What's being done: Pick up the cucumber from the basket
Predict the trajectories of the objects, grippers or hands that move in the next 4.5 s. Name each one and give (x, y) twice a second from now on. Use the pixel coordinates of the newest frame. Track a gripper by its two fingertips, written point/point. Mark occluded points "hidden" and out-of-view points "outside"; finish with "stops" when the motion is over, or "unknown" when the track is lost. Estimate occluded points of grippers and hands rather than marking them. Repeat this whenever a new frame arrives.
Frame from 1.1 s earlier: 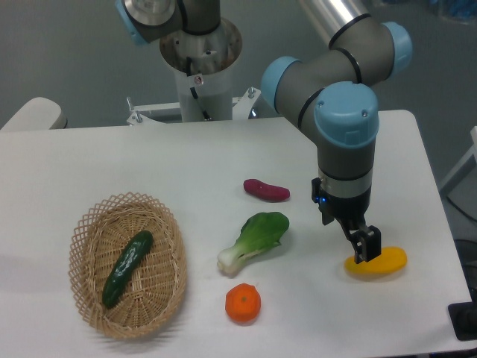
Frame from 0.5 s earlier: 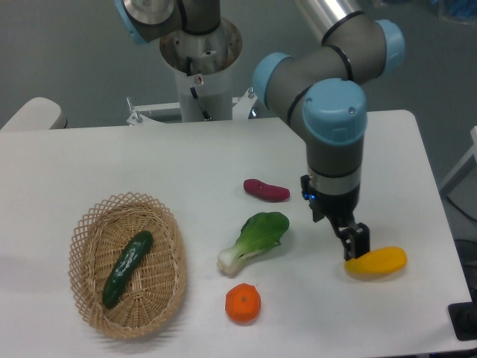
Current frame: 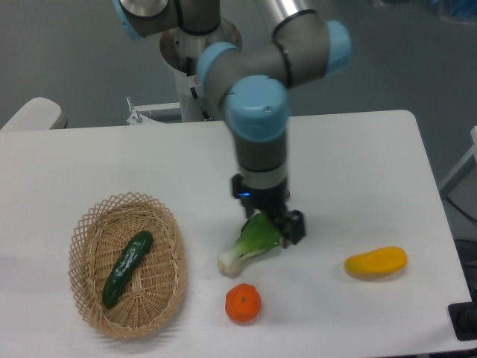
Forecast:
dark green cucumber: (127, 268) (127, 268) (127, 268) (127, 268) (127, 268) (126, 269) (127, 272) (149, 279) (212, 277) (275, 266)
gripper: (290, 243)/(256, 215) (209, 235)/(168, 221) (168, 246)/(128, 232) (151, 258)/(113, 243) (143, 264)/(107, 248) (137, 265)/(115, 255) (127, 266)/(123, 264) (154, 272)/(149, 269) (225, 275)/(220, 271) (283, 262)/(278, 258)

